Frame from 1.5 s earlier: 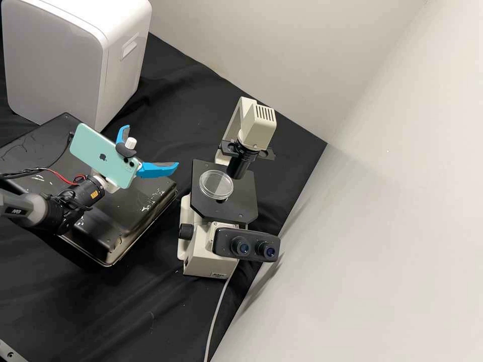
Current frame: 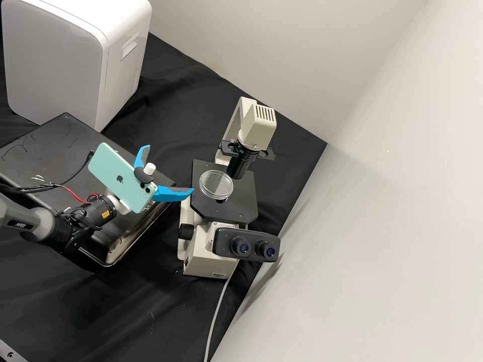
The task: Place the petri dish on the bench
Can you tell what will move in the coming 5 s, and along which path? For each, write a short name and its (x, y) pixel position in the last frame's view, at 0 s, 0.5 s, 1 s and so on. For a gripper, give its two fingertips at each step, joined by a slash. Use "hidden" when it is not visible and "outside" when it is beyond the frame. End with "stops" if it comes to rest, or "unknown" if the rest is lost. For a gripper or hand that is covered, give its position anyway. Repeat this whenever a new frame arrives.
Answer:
blue two-finger gripper: (149, 146)/(193, 189) (167, 150)/(208, 196) (176, 153)/(217, 199) (184, 155)/(223, 200) (196, 159)/(234, 204) (205, 161)/(242, 208) (207, 160)/(245, 205) (205, 158)/(241, 200) (206, 158)/(238, 194) (211, 160)/(237, 190) (211, 159)/(235, 188)

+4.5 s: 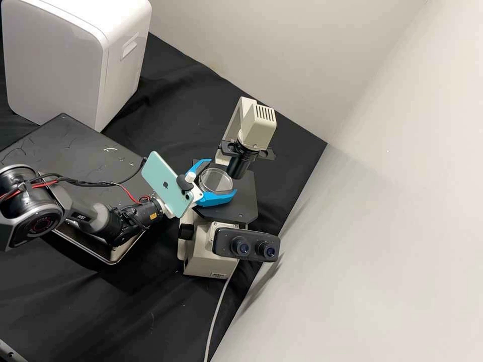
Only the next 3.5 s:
clear petri dish: (216, 183) (215, 181) (205, 179) (195, 177) (184, 176) (158, 174) (142, 169) (138, 169)
blue two-finger gripper: (211, 160)/(237, 190) (211, 159)/(235, 188) (200, 157)/(226, 187) (190, 156)/(216, 185) (178, 154)/(206, 183) (151, 151)/(181, 179) (134, 146)/(166, 173) (129, 146)/(162, 172)

